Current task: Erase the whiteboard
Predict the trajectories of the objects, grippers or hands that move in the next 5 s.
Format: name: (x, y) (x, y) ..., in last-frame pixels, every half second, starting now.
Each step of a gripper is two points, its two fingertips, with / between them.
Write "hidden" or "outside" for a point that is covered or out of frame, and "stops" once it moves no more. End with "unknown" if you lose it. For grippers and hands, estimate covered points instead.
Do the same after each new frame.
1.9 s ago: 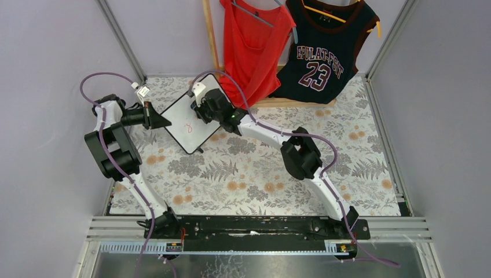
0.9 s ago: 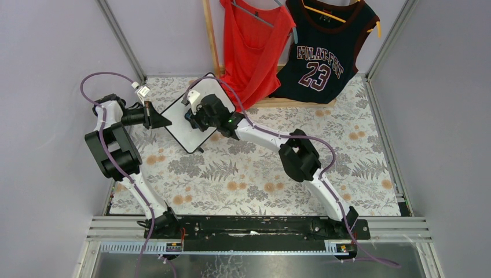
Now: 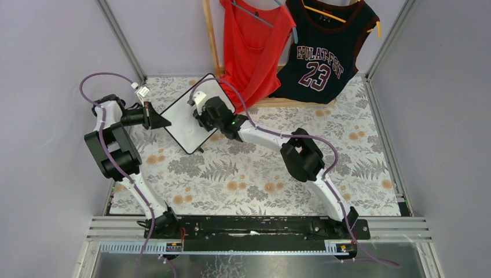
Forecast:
small blue eraser: (199, 118) (183, 134) (197, 125) (200, 121) (186, 136) (193, 127) (210, 94) (211, 89) (209, 90) (202, 95) (202, 95)
robot's right gripper: (198, 121)/(198, 121) (185, 137)/(185, 137) (199, 127)/(199, 127) (205, 122)/(205, 122) (188, 141)/(188, 141) (196, 132)/(196, 132) (212, 97)/(212, 97) (209, 85)/(209, 85) (208, 91)/(208, 91) (200, 98)/(200, 98) (200, 98)/(200, 98)

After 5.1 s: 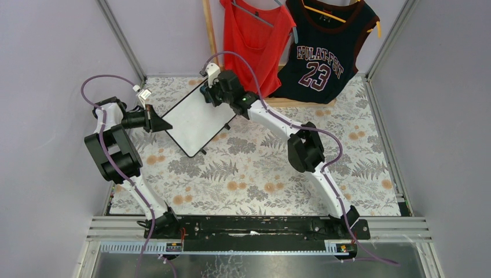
small blue eraser: (206, 93) (228, 98) (274, 93) (295, 160) (282, 170) (283, 172) (281, 170) (279, 171) (282, 172) stops
robot's right gripper: (205, 95)/(205, 95) (229, 99)/(229, 99) (273, 94)/(273, 94) (292, 159)/(292, 159) (280, 169)/(280, 169) (277, 172)/(282, 171) (271, 170)/(280, 167) (267, 173)/(276, 170) (270, 174)/(281, 170) stops

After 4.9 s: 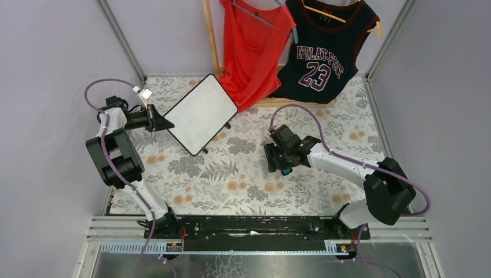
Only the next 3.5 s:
robot's left gripper: (174, 125)/(174, 125) (174, 125)/(174, 125) (174, 125)/(174, 125) (172, 124)/(174, 124) (167, 117)/(170, 117) (153, 112)/(158, 112) (134, 126)/(153, 123) (129, 149)/(149, 140)
robot's right gripper: (269, 170)/(282, 167) (267, 177)/(280, 173) (271, 166)/(282, 163) (287, 154)/(301, 151) (289, 157)/(302, 154) (291, 153)/(306, 149) (292, 148)/(315, 144) (294, 145)/(318, 144)

